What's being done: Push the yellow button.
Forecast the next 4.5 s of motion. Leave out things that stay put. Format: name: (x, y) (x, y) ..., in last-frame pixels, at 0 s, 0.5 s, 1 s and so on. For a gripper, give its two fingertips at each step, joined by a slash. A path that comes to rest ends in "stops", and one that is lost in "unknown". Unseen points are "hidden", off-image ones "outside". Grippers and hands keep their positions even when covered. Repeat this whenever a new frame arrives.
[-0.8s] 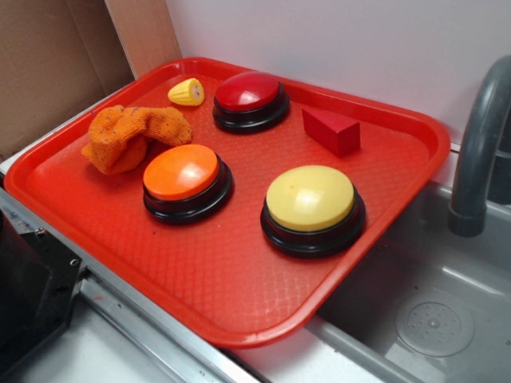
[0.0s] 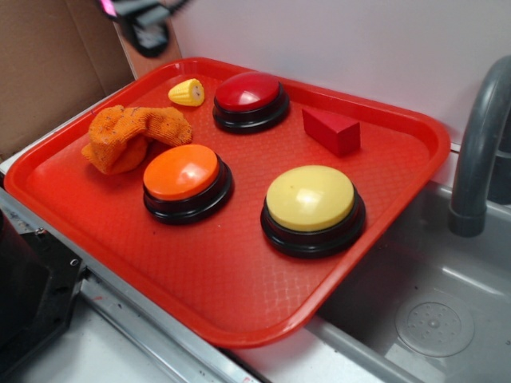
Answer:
robot's right gripper: (126, 28)/(153, 53) (277, 119)/(305, 158) (297, 160)/(318, 207) (258, 163)/(276, 211) (268, 157)/(286, 205) (284, 170)/(302, 218) (319, 171)/(343, 216) (285, 152)/(302, 199) (261, 102)/(275, 148) (245, 82)/(262, 124)

